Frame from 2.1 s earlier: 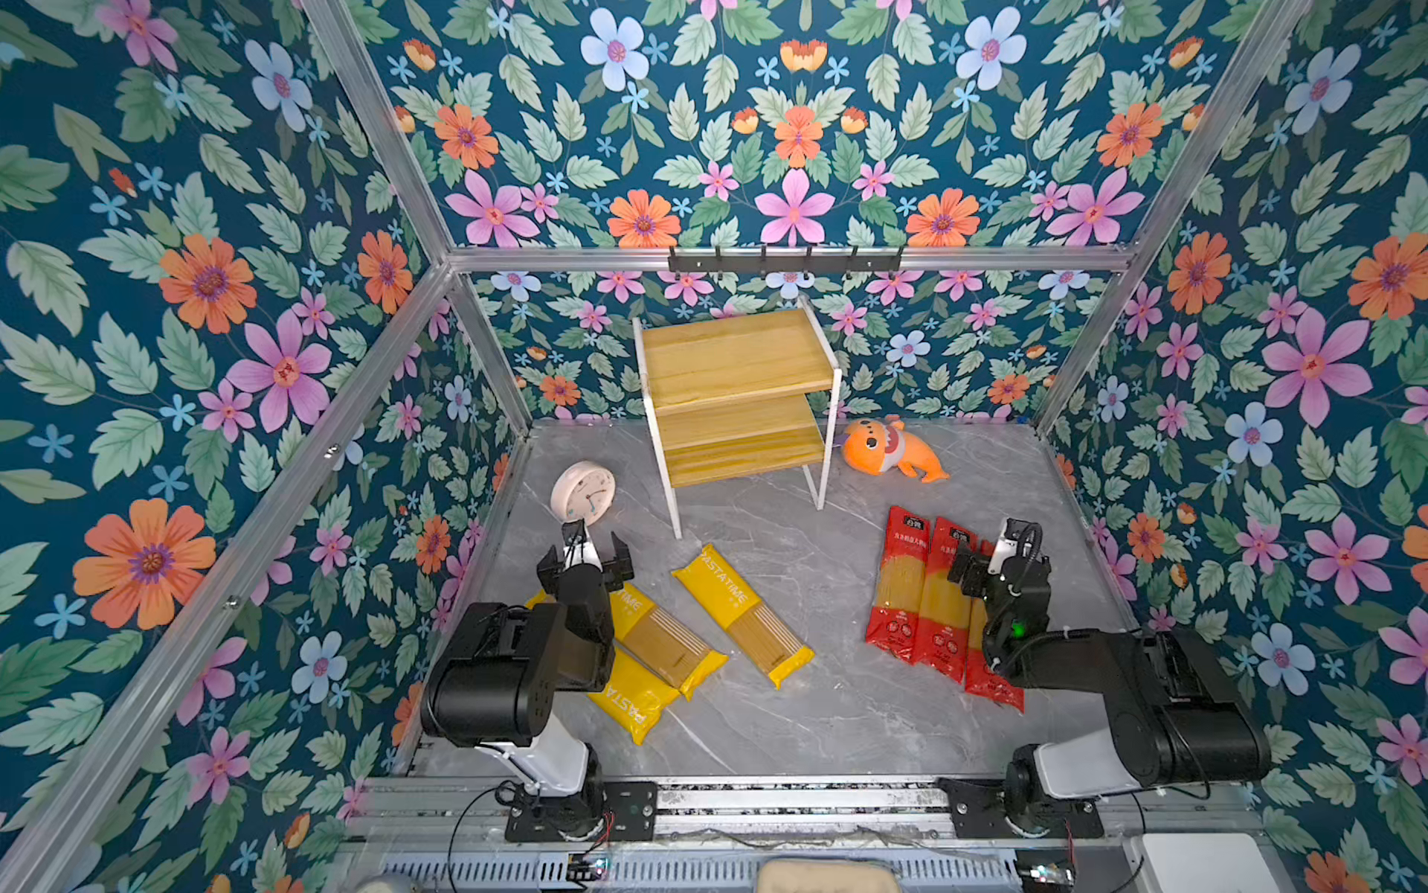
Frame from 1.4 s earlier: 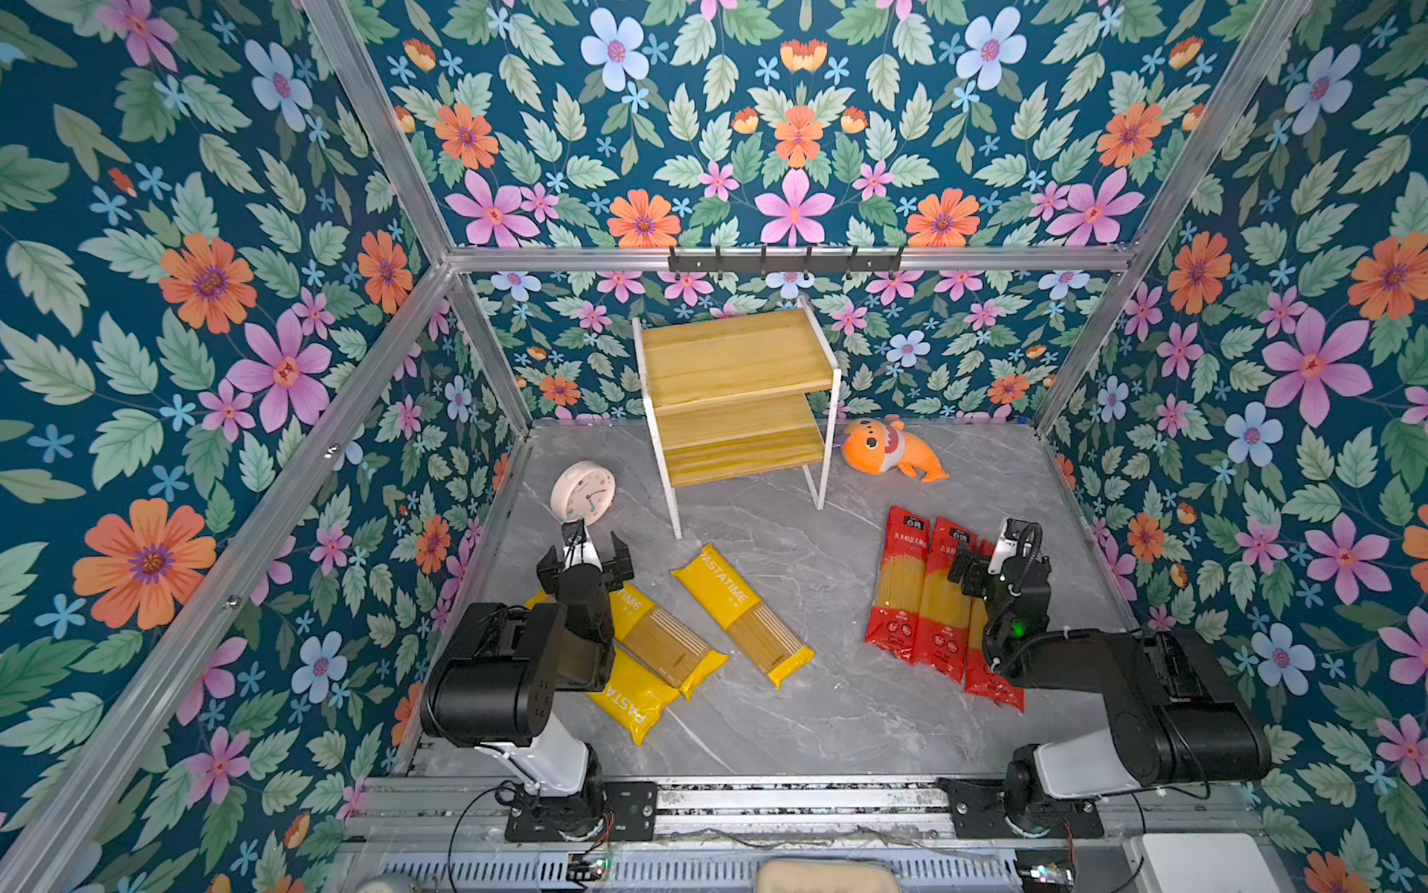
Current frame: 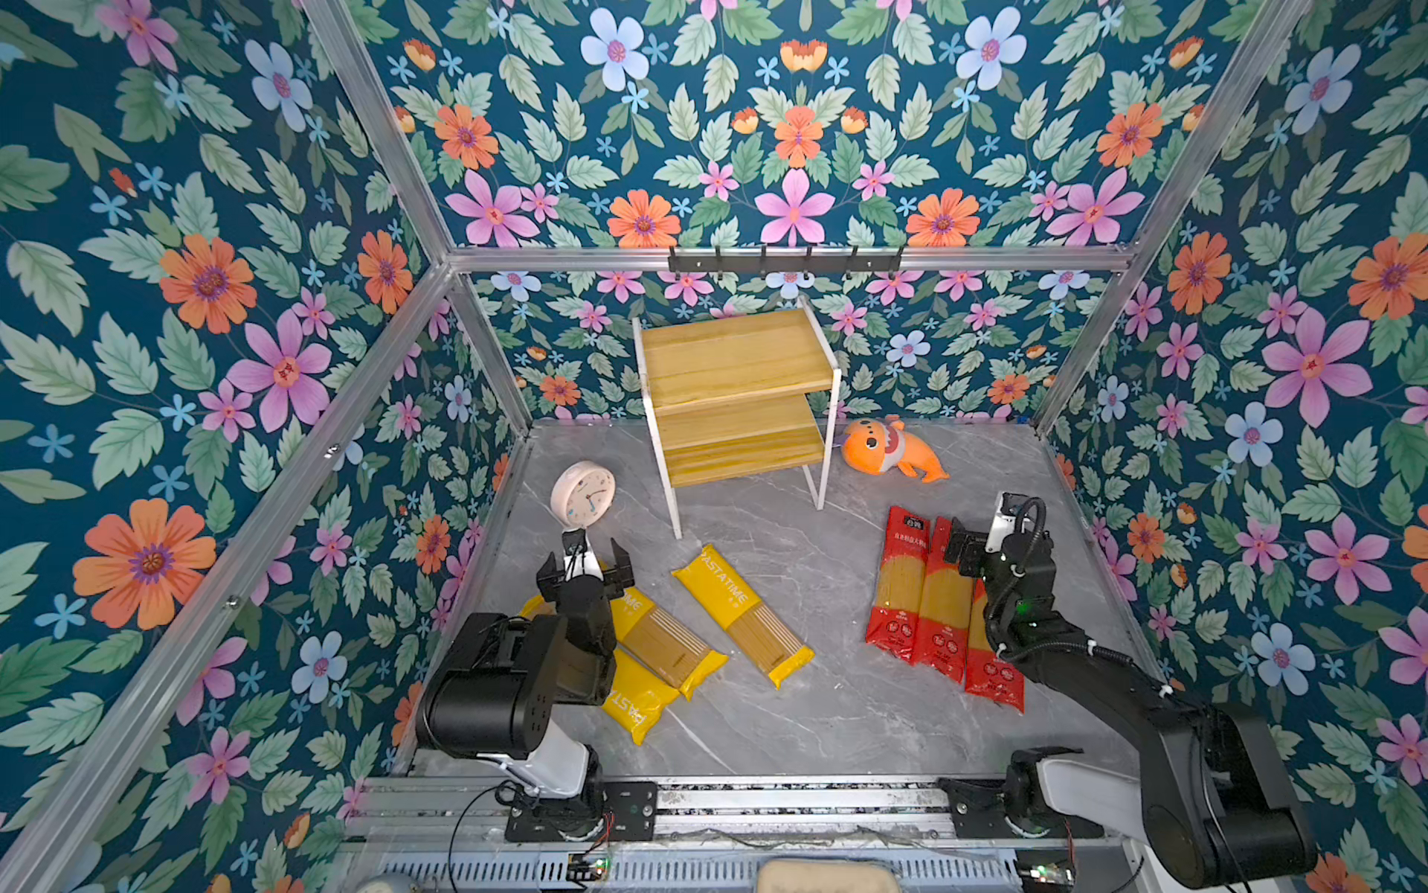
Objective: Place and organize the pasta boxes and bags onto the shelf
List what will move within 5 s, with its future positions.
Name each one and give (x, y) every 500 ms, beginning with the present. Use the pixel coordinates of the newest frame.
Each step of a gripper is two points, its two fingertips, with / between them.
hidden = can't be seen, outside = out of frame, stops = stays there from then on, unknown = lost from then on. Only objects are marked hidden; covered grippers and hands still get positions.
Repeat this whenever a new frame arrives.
red spaghetti bag: (899, 583) (899, 583) (899, 583) (891, 583) (879, 586) (861, 598) (859, 597) (850, 591) (851, 587) (855, 542) (849, 520)
robot's left gripper: (553, 554)/(609, 542) (528, 529)/(585, 502) (629, 545)/(666, 529) (769, 562)/(806, 560) (780, 565)/(815, 564) (825, 576)/(851, 578) (838, 596)/(852, 596) (831, 589)/(838, 588) (813, 575)/(825, 573) (801, 556)/(824, 566) (822, 541)/(839, 559)
robot's right gripper: (955, 522)/(1011, 528) (954, 533)/(993, 555) (890, 566)/(911, 578) (888, 567)/(915, 579) (856, 579)/(880, 582) (868, 583)/(893, 601) (857, 577)/(877, 593) (855, 581)/(862, 587) (860, 585)/(863, 587) (873, 544)/(874, 544) (852, 518)/(853, 516)

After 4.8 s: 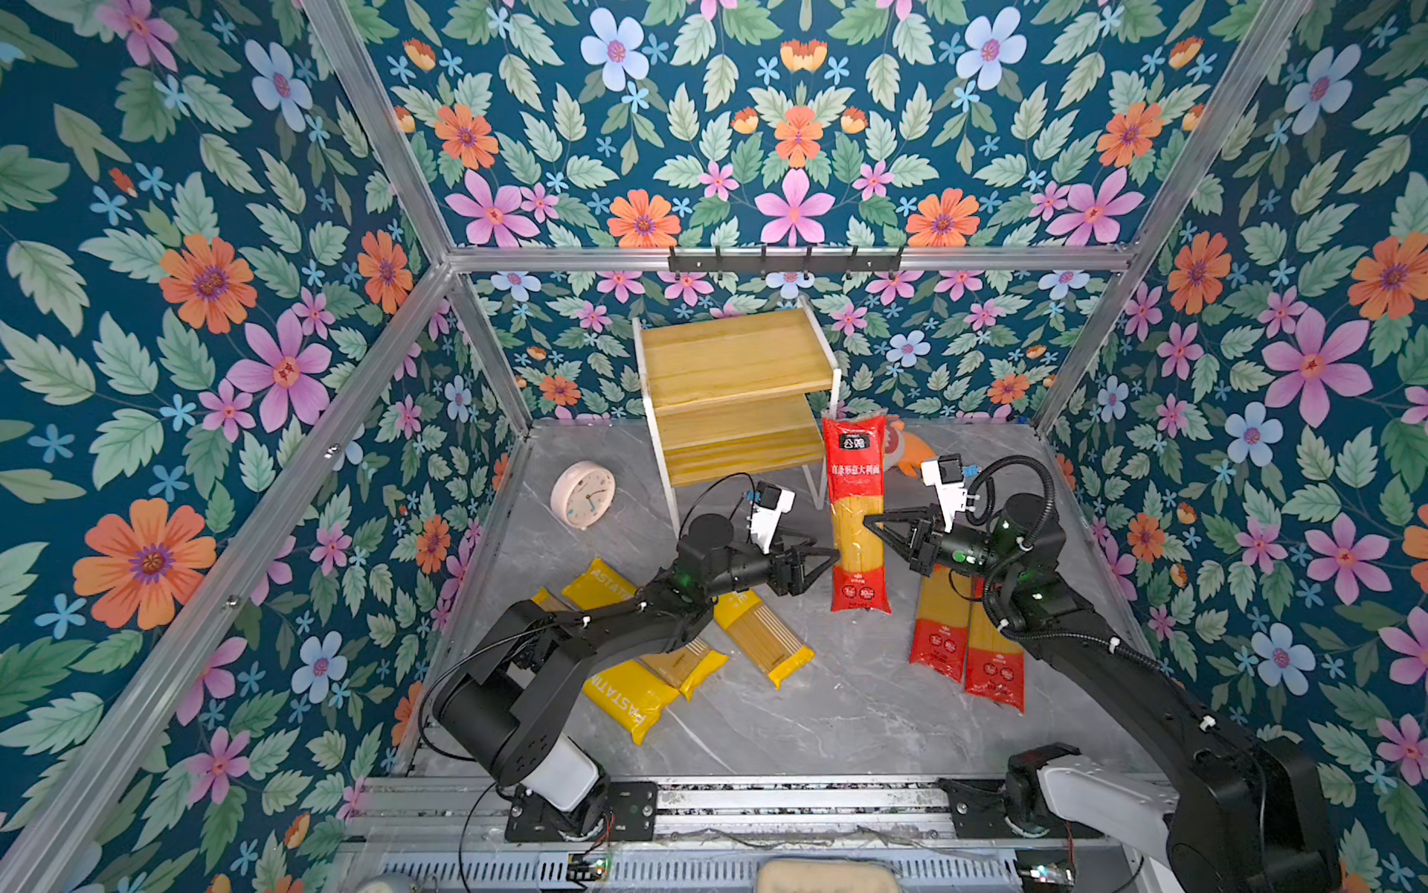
red spaghetti bag: (857, 516) (838, 527) (818, 521) (780, 475) (758, 442) (752, 428) (747, 401) (732, 376) (693, 374) (668, 373) (669, 372)
robot's left gripper: (818, 540)/(839, 556) (805, 531)/(820, 550) (815, 519)/(822, 530) (790, 484)/(794, 486) (758, 429)/(762, 429) (748, 419)/(751, 417) (720, 400)/(729, 390) (649, 426)/(671, 418) (580, 445)/(614, 433) (584, 446)/(619, 436) (615, 470)/(645, 463)
robot's right gripper: (864, 519)/(865, 518) (847, 521)/(847, 519) (828, 521)/(828, 520) (839, 505)/(845, 503) (809, 512)/(814, 517) (794, 482)/(794, 488) (781, 454)/(781, 455) (755, 405)/(755, 408) (701, 406)/(702, 408) (683, 409)/(684, 412) (685, 417)/(696, 436)

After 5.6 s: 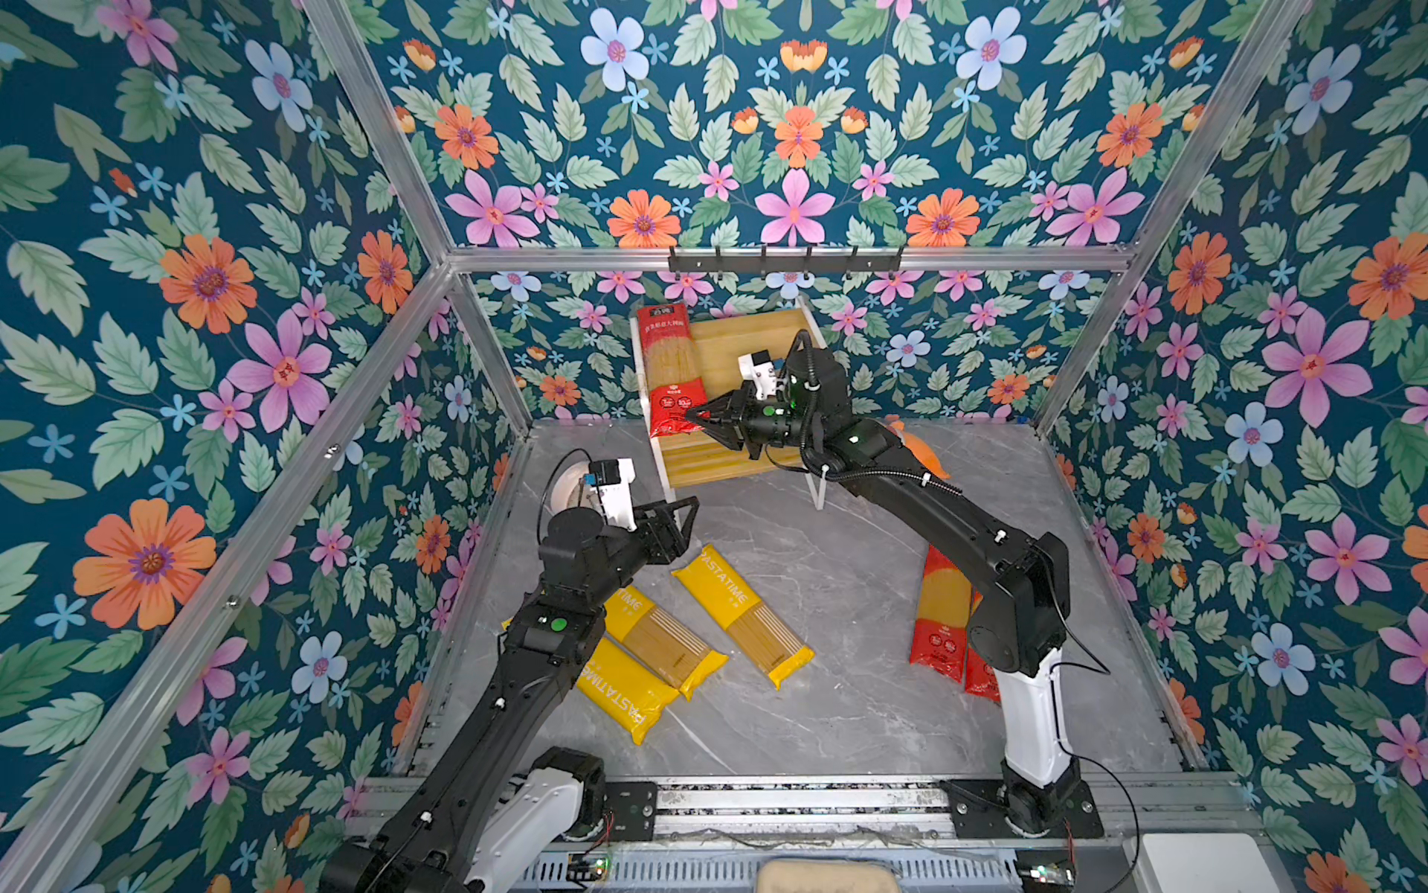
red spaghetti bag: (946, 598) (946, 598) (946, 598) (946, 598) (930, 594) (904, 600) (905, 598) (900, 593) (892, 567) (885, 541) (869, 538)
robot's left gripper: (671, 504)/(699, 502) (687, 512)/(715, 511) (742, 549)/(773, 556) (822, 565)/(853, 575) (820, 570)/(851, 579) (841, 580)/(869, 590) (852, 591)/(880, 601) (842, 588)/(870, 598) (827, 575)/(854, 585) (849, 545)/(874, 566) (838, 538)/(854, 562)
robot's right gripper: (688, 413)/(689, 416) (688, 411)/(698, 428) (786, 494)/(799, 509) (927, 577)/(959, 594) (895, 598)/(926, 606) (923, 579)/(949, 600) (938, 557)/(957, 580) (928, 556)/(931, 559) (917, 530)/(918, 530) (896, 488)/(897, 487) (852, 497)/(853, 496)

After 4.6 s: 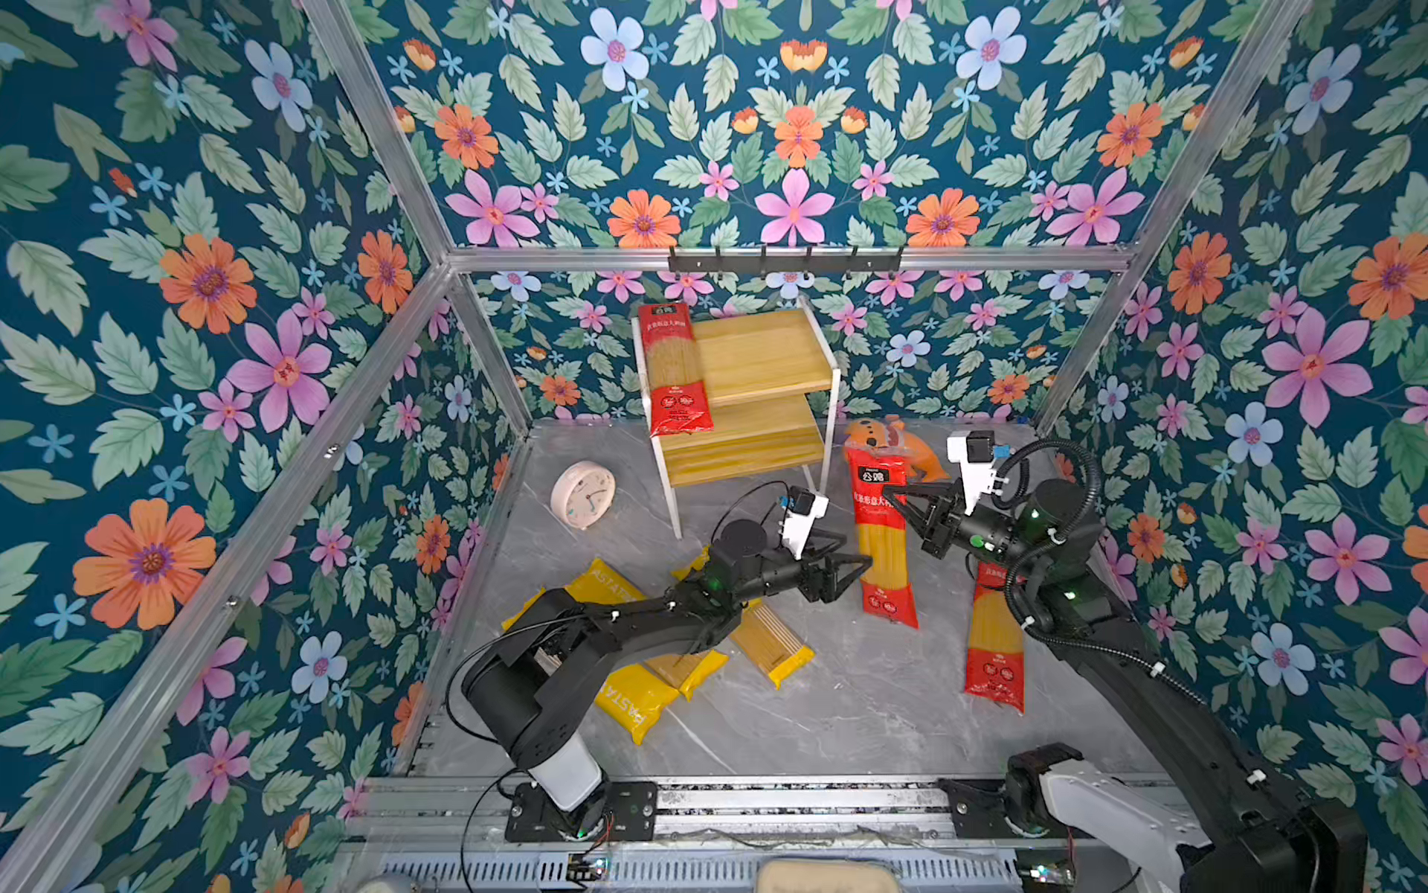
red spaghetti bag: (884, 536) (866, 539) (848, 542) (806, 496) (797, 469) (800, 458) (812, 417) (797, 373) (740, 367) (739, 368) (728, 361)
robot's left gripper: (845, 538)/(869, 559) (837, 538)/(851, 563) (843, 538)/(847, 546) (806, 497)/(809, 500) (799, 467)/(802, 468) (796, 465)/(801, 465) (781, 478)/(790, 480) (757, 515)/(771, 518) (778, 529)/(796, 532) (783, 531)/(801, 535) (788, 534)/(806, 539)
robot's right gripper: (883, 488)/(884, 488) (849, 497)/(849, 497) (846, 487)/(846, 486) (862, 498)/(869, 488) (835, 540)/(841, 539) (826, 534)/(827, 534) (827, 484)/(827, 485) (803, 416)/(804, 421) (748, 399)/(750, 404) (761, 414)/(767, 431) (755, 414)/(756, 415)

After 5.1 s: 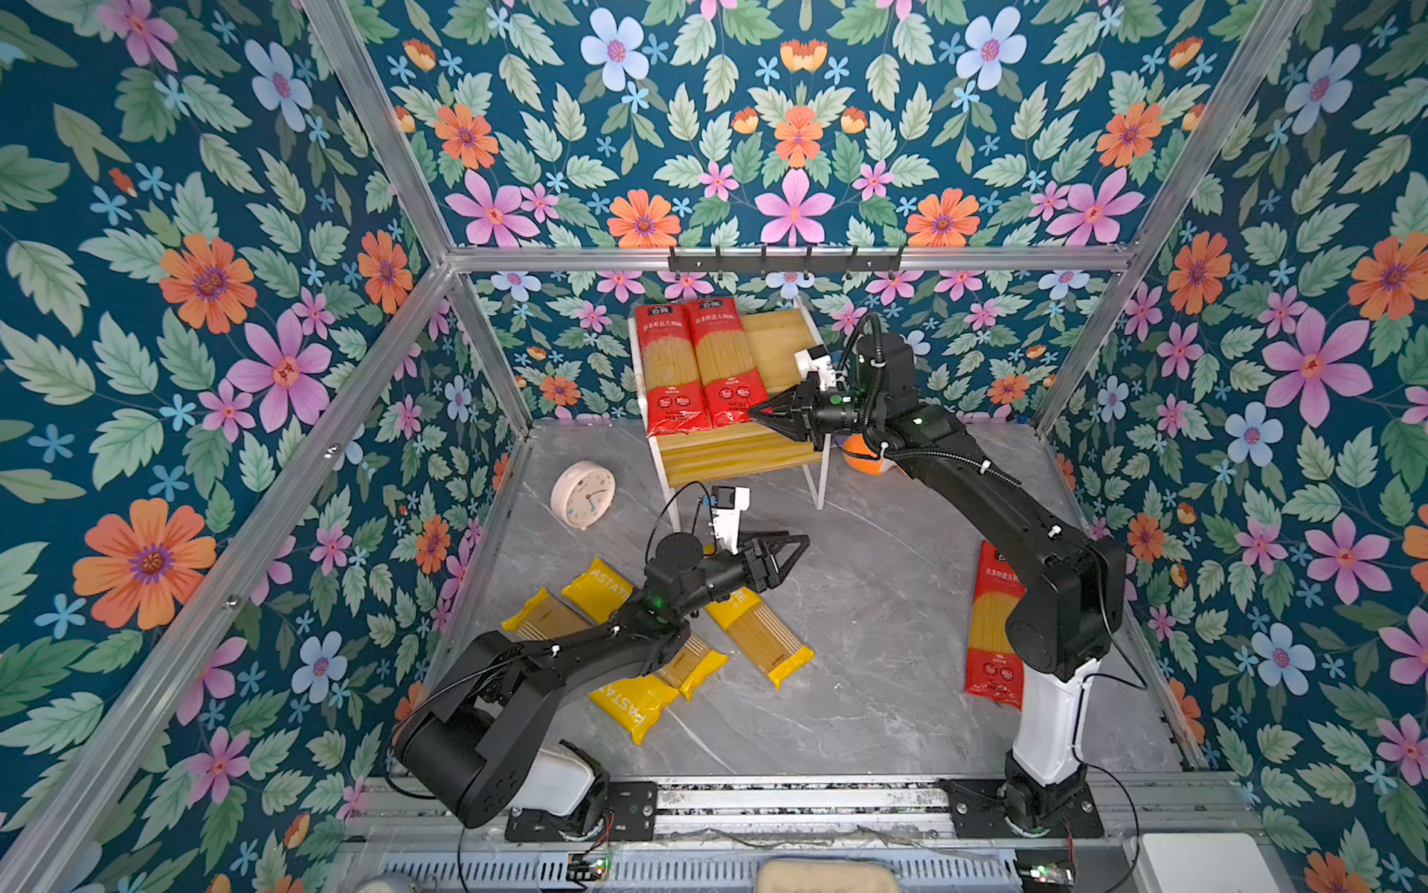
red spaghetti bag: (995, 625) (995, 625) (995, 625) (995, 625) (995, 625) (955, 611) (895, 595) (875, 592) (874, 592) (877, 588) (884, 561)
robot's left gripper: (789, 535)/(807, 540) (791, 535)/(810, 539) (815, 538)/(834, 545) (854, 554)/(880, 566) (851, 562)/(879, 574) (844, 566)/(873, 578) (818, 565)/(847, 576) (822, 577)/(850, 583) (820, 579)/(849, 585) (813, 572)/(842, 582) (819, 557)/(842, 572)
robot's right gripper: (751, 411)/(751, 412) (744, 406)/(747, 415) (792, 433)/(798, 447) (909, 533)/(921, 545) (968, 590)/(997, 611) (937, 592)/(965, 610) (851, 570)/(876, 582) (895, 554)/(914, 571) (886, 544)/(900, 557) (890, 546)/(891, 547) (896, 508)/(897, 508)

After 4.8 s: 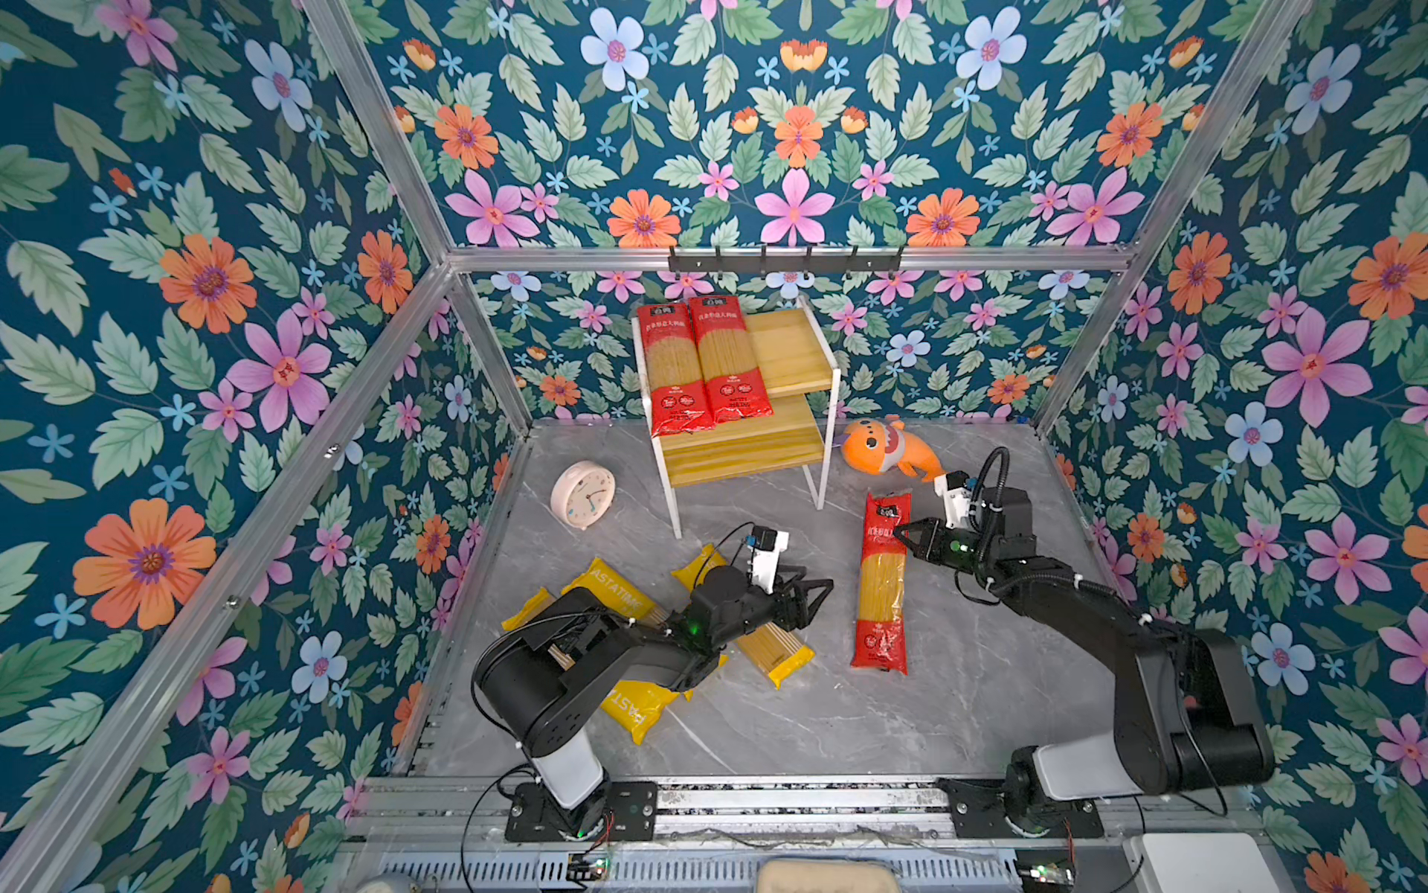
red spaghetti bag: (884, 583) (884, 536) (855, 516) (843, 520) (822, 489) (819, 462) (819, 450) (817, 424) (808, 362) (791, 361) (787, 355)
robot's left gripper: (806, 570)/(831, 582) (830, 540)/(851, 559) (846, 527)/(860, 549) (852, 536)/(855, 542) (827, 502)/(831, 507) (834, 473)/(839, 478) (838, 473)/(841, 476) (813, 458)/(821, 466) (789, 507)/(800, 514) (802, 520)/(813, 527) (808, 521)/(820, 529)
robot's right gripper: (894, 531)/(894, 531) (891, 496)/(892, 495) (865, 483)/(865, 482) (859, 478)/(859, 477) (859, 502)/(863, 494) (855, 556)/(859, 546) (836, 541)/(837, 535) (835, 509)/(835, 507) (820, 418)/(820, 422) (798, 398)/(799, 404) (798, 396)/(802, 415)

